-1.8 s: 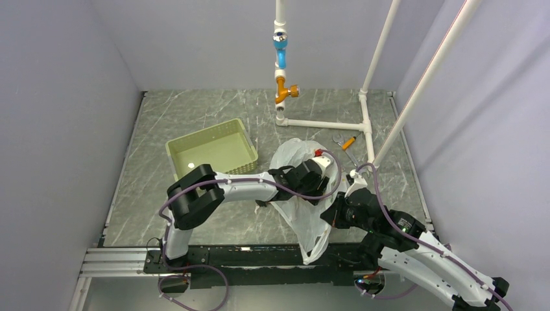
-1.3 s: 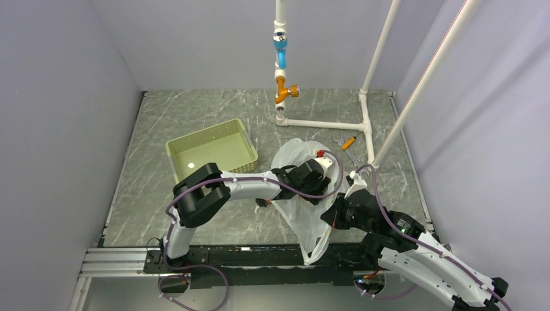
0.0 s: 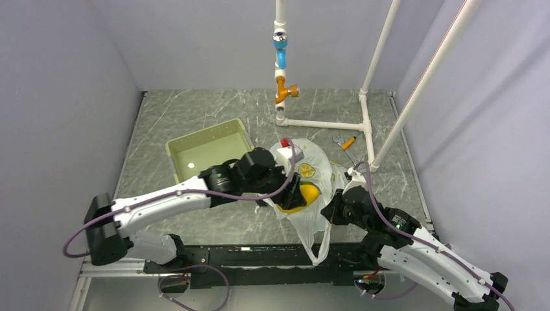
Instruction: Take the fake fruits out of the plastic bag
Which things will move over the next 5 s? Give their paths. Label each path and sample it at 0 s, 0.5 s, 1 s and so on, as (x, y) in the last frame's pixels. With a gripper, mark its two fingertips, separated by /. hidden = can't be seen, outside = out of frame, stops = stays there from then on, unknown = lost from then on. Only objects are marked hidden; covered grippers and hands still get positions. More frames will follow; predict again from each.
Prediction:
yellow mango: (299, 197) (216, 181) (188, 171) stops
robot's left gripper: (295, 192)/(305, 202) (217, 173)/(233, 176) (176, 163)/(192, 159) (179, 167)/(194, 163) (180, 170)/(197, 167) (186, 158)/(206, 152) (252, 195)/(265, 200) (296, 193)/(306, 198) (296, 197)/(303, 200) (285, 188)/(292, 191) (281, 176)/(293, 180)

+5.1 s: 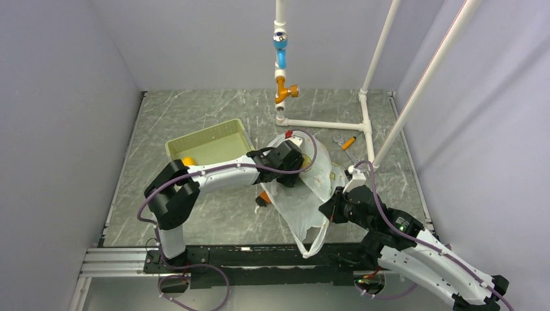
dark green avocado: hidden hidden hidden hidden (293, 197) (244, 173) hidden hidden hidden hidden (206, 174)
robot's left gripper: (280, 175)/(294, 180) (280, 171)/(298, 178) (287, 169)/(295, 172) (285, 177)/(292, 180) (282, 204)/(288, 210) (239, 169)/(248, 172) (197, 177)/(207, 176) (194, 177)/(204, 176) (200, 178)/(210, 177) (196, 179)/(214, 177) (231, 177)/(246, 178)
robot's right gripper: (320, 208)/(321, 208) (320, 207)/(320, 207) (319, 207)/(320, 207) (319, 206)/(320, 206) (320, 204)/(320, 204) (320, 203)/(320, 203) (320, 203)/(320, 203) (320, 203)/(320, 203) (320, 203)/(320, 203) (318, 203)/(319, 203) (307, 209)/(308, 209)

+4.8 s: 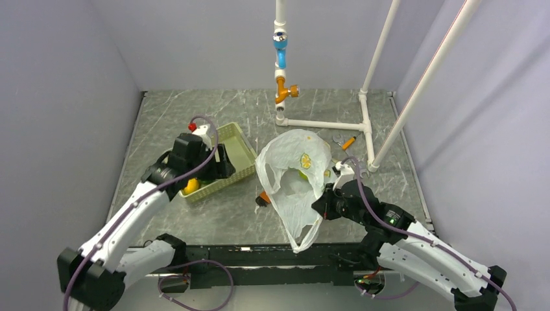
white plastic bag: (297, 181) (297, 194) (296, 196) (296, 197) (296, 194) (296, 192) stops
light green pear: (306, 173) (289, 188) hidden hidden hidden hidden hidden (296, 191) hidden hidden hidden
robot's left gripper: (217, 171)/(235, 170) (269, 196)/(280, 203) (286, 197)/(299, 203) (286, 187)/(303, 194) (284, 182)/(302, 189) (286, 181)/(297, 185) (280, 191)/(292, 197) (285, 193)/(300, 201) (291, 189)/(305, 197) (292, 180)/(307, 190) (284, 180)/(301, 191)
robot's right gripper: (312, 205)/(313, 205) (302, 221)/(302, 221) (309, 218)/(309, 218) (311, 218)/(311, 218) (311, 217)/(311, 217) (311, 217)/(311, 217) (312, 214)/(313, 214) (313, 204)/(322, 202) stops

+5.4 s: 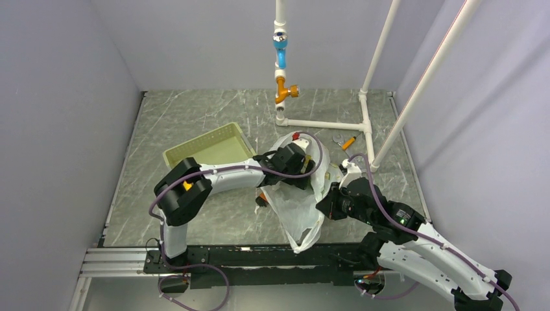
light green pear: hidden hidden hidden (296, 177) (291, 189) hidden hidden (224, 170) (224, 171) (224, 173) hidden
robot's left gripper: (287, 173)/(306, 182) (294, 171)/(314, 178) (289, 174)/(305, 179) (291, 184)/(305, 192) (282, 184)/(293, 194) (226, 178)/(246, 181) (206, 173)/(226, 171) (216, 165)/(234, 166) (216, 172)/(235, 173) (214, 171)/(235, 172) (235, 158)/(254, 160)

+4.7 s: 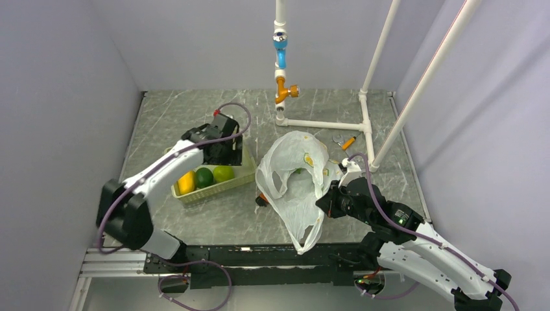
white plastic bag: (297, 184) (297, 184) (297, 184) (298, 184) (299, 184) (303, 181) stops
green fruit with dark stripes: (299, 166) (299, 166) hidden hidden (299, 166) (303, 169) (311, 177) hidden (308, 180) stops
robot's left gripper: (215, 163)/(237, 163) (264, 176)/(280, 182) (286, 186)/(301, 193) (262, 179)/(286, 186) (265, 186)/(277, 187) (281, 168)/(281, 168) (285, 167)/(285, 167) (283, 166)/(283, 166) (279, 172)/(281, 172) (277, 195)/(288, 202) (294, 186)/(300, 189)
robot's right gripper: (317, 202)/(317, 202) (314, 201)/(314, 201) (314, 201)/(314, 201) (314, 201)/(314, 201) (314, 205)/(315, 205) (309, 196)/(326, 192) (307, 159)/(334, 149) (287, 181)/(301, 171) (296, 172)/(297, 172) (291, 156)/(291, 156) (288, 153)/(289, 153)

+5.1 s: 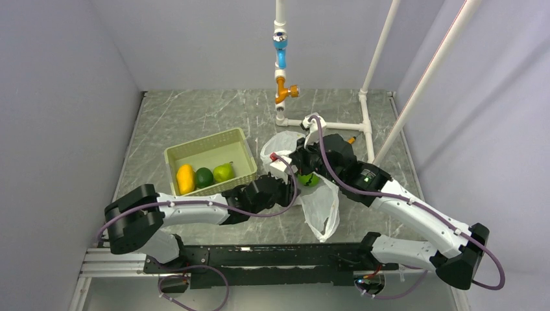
white plastic bag: (304, 180) (307, 180) (308, 180) (305, 183) (302, 186) (302, 186) (302, 184) (302, 182) (300, 180) (301, 186) (300, 191)
robot's left gripper: (296, 189)/(300, 191) (284, 207)/(288, 209) (285, 193)/(298, 199) (286, 195)/(300, 203) (294, 188)/(307, 195) (282, 192)/(297, 200) (284, 200)/(296, 209) (284, 200)/(298, 206) (291, 186)/(305, 189) (284, 182)/(300, 187) (271, 185)/(286, 189)
robot's right gripper: (290, 155)/(290, 155) (291, 152)/(292, 152) (289, 147)/(298, 143) (305, 172)/(332, 163) (313, 201)/(340, 198) (305, 187)/(331, 178) (308, 173)/(309, 172) (313, 168)/(314, 168) (311, 172)/(311, 172) (309, 174)/(315, 171) (293, 182)/(312, 165)

